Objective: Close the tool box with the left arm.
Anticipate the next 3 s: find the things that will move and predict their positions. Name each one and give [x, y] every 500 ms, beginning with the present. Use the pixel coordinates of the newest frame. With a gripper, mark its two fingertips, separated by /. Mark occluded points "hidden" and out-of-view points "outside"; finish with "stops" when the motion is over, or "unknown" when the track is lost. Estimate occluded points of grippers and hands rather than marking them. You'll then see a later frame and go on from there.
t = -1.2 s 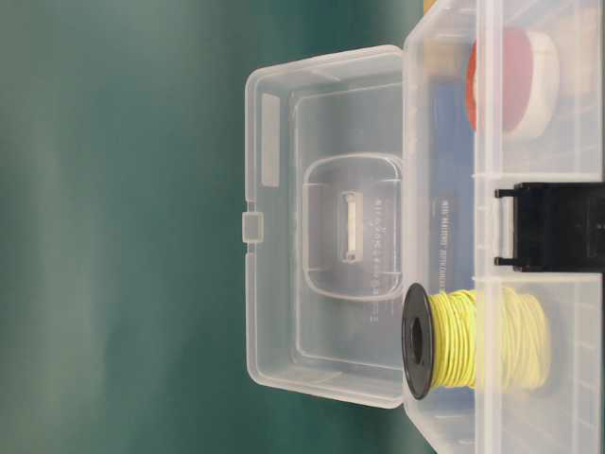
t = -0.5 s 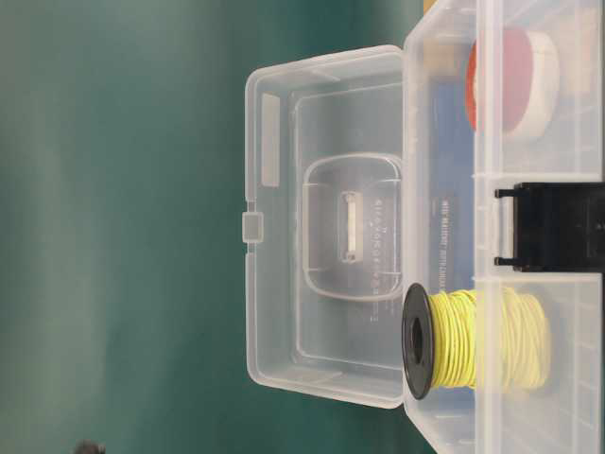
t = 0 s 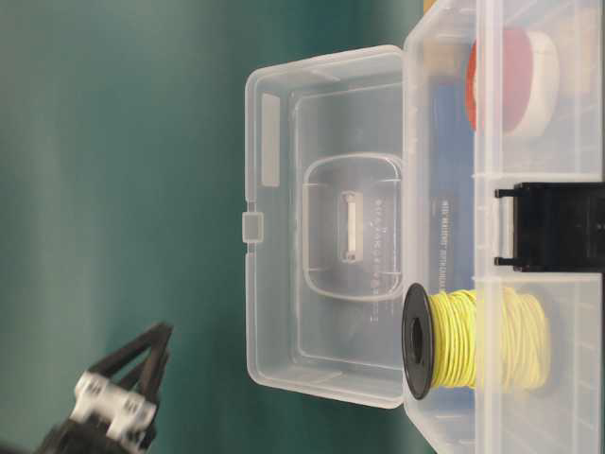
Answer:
clear plastic toolbox lid: [324, 227] [324, 227] [323, 227] [307, 227] [299, 227] [387, 227] [408, 227]
black robot gripper: [169, 325]/[172, 329] [229, 288]/[233, 292] [275, 272]/[278, 275] [225, 285]/[230, 290] [228, 328]/[233, 334] [185, 402]/[192, 413] outside

